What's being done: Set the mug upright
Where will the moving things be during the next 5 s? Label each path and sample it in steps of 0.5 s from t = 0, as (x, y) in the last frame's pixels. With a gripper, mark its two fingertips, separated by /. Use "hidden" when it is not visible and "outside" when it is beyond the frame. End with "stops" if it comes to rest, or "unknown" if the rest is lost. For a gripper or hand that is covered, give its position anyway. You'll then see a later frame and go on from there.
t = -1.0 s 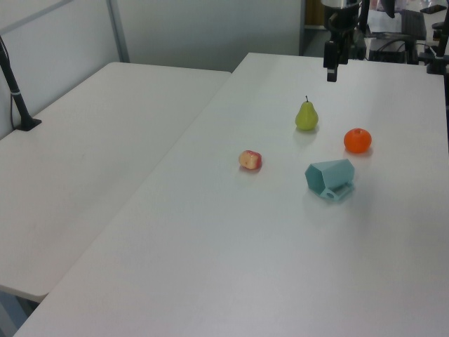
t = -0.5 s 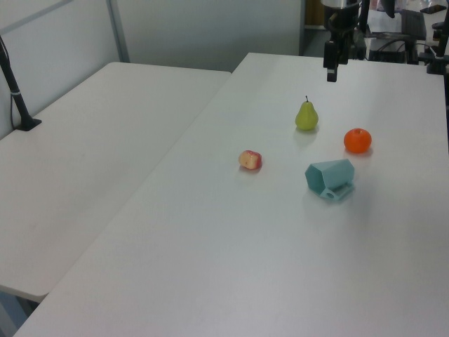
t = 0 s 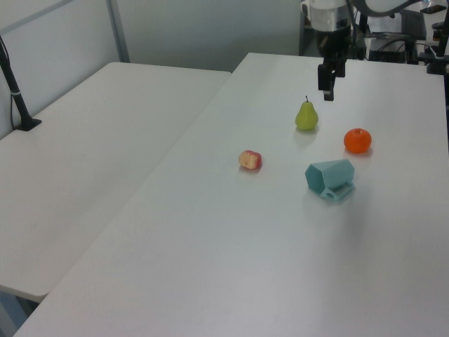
teal hexagonal mug: (330, 179) (330, 179) (330, 179) (332, 179) (343, 180) (351, 168) (339, 162) (309, 151) (306, 168) (308, 173) (308, 173)
gripper: (341, 78)/(329, 99) (324, 116)/(307, 141) (329, 147)/(312, 173) (339, 156)/(327, 179) (342, 162)/(339, 172) (347, 153)/(346, 157) (335, 147)/(335, 148) (305, 133)/(305, 134) (298, 160)/(298, 160) (296, 148)/(301, 159) (307, 101)/(303, 119)

